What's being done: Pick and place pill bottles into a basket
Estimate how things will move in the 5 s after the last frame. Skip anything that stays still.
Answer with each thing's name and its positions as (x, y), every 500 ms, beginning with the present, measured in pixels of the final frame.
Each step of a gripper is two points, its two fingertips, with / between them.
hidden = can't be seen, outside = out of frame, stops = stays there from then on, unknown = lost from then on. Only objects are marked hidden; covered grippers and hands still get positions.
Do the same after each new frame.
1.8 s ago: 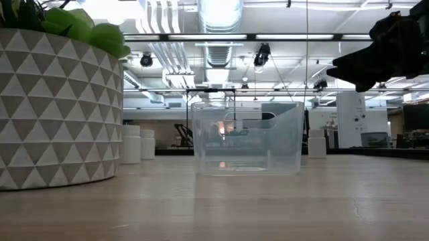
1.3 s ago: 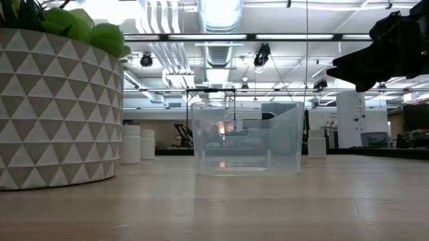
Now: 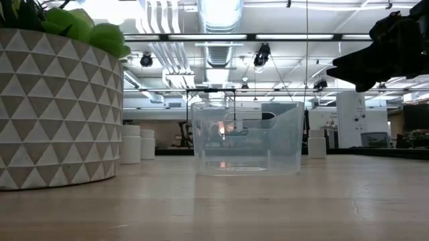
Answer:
robot's right gripper: (332, 64)/(326, 72) (332, 63)/(326, 72) (330, 35)/(326, 56) outside outside outside outside outside (307, 33)/(318, 39) (323, 42)/(333, 48) (316, 47)/(327, 52)

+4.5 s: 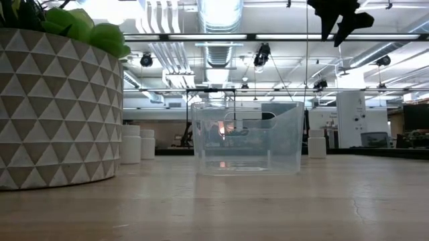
white pill bottle: (317, 144) (317, 144) (317, 144) (317, 144) (317, 144) (317, 144) (317, 144) (317, 144) (316, 144) (315, 130) (301, 105)
robot's right gripper: (323, 42)/(333, 48) (316, 47)/(327, 52) (306, 62)/(320, 69) (300, 80)/(317, 86) (305, 104)/(320, 107) (306, 123)/(320, 125) (308, 135)/(322, 137) (306, 133)/(315, 135) (312, 135)/(319, 136) (315, 129)/(320, 130) (298, 80)/(300, 83)

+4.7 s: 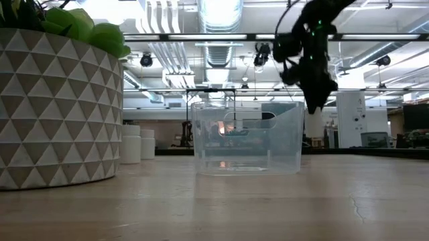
white pill bottle: (314, 123) (292, 93) (274, 73) (269, 94) (265, 115) (262, 133) (266, 141) stops
robot's right gripper: (311, 113)/(315, 115) (292, 59)/(292, 64) (270, 58)/(269, 65) (259, 83)/(258, 87) (258, 101)/(257, 104) (266, 120)/(265, 121) (269, 125)/(267, 125) (264, 106)/(263, 108) (283, 55)/(283, 71) (365, 8)/(342, 44) outside/(416, 58)

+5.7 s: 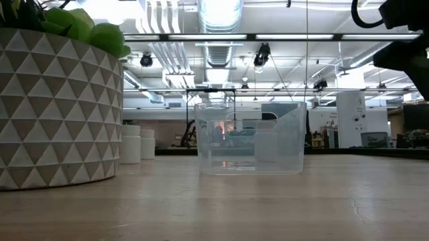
white pill bottle: hidden hidden hidden hidden hidden (385, 82) (326, 67) (271, 80) (265, 114) (269, 124) (272, 133)
robot's right gripper: outside outside outside outside outside (420, 69)/(401, 79) (328, 53)/(318, 60) (274, 66)/(267, 72) (268, 99)/(261, 102) (276, 118)/(268, 120) (285, 128)/(274, 129)

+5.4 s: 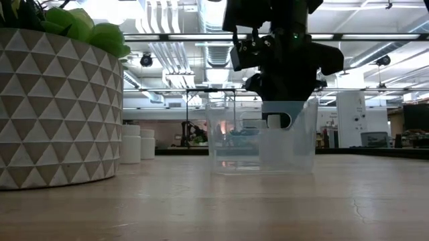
robot's right gripper: (284, 127)/(272, 127) (277, 115)/(265, 117) (281, 85)/(270, 92) (304, 54)/(290, 72) (352, 20)/(326, 51) outside/(392, 22) outside outside outside outside outside

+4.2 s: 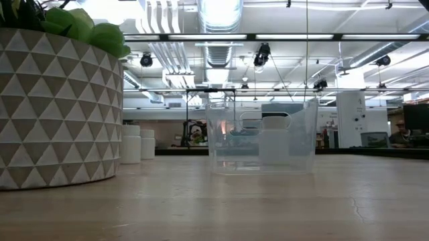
white pill bottle: hidden hidden hidden hidden hidden hidden (424, 39) (375, 16) (346, 24) (324, 37) (310, 46)
robot's right gripper: outside outside outside outside outside outside outside outside/(380, 7) outside/(350, 17) (323, 14)/(325, 29) (308, 40)/(305, 51)

